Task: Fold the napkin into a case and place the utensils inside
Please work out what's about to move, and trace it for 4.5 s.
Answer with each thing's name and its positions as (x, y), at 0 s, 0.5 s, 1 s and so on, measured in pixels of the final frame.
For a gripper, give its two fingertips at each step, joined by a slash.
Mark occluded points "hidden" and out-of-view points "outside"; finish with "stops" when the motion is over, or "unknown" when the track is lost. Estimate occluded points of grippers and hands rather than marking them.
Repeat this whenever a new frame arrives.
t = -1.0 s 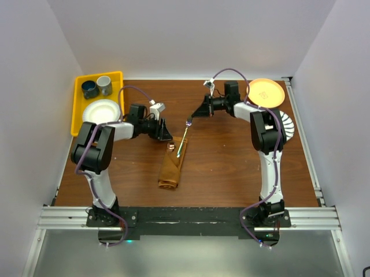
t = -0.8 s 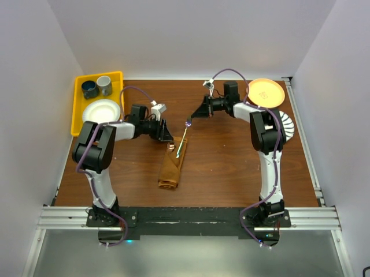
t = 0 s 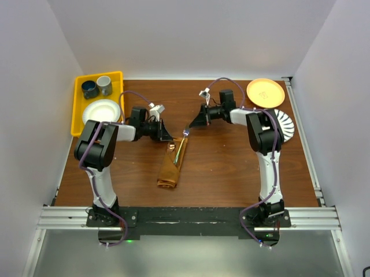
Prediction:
iridescent metal fork: (181, 145) (179, 152) (176, 157) (175, 160) (174, 162) (175, 162) (183, 158) (183, 155) stops
folded brown napkin: (172, 163) (172, 163) (172, 163) (171, 164) (171, 164) (172, 163) (182, 159) (182, 157) stops
copper spoon: (169, 161) (169, 161) (169, 161) (168, 161) (168, 162) (170, 161) (180, 158) (179, 156) stops
robot's left gripper: (172, 138)/(172, 138) (172, 138)/(172, 138) (172, 138)/(172, 138) (172, 138)/(172, 138) (172, 138)/(172, 138) (172, 138)/(172, 138) (170, 137)/(170, 137) (170, 136)/(170, 136) (175, 131)/(176, 131) (162, 94)/(175, 103)
robot's right gripper: (189, 127)/(189, 127) (186, 133)/(186, 133) (184, 137)/(184, 137) (182, 140)/(182, 140) (182, 144)/(182, 144) (180, 147)/(181, 146) (178, 142)/(181, 137) (179, 134)/(185, 126) (185, 117)/(193, 111) (204, 97)/(215, 93)

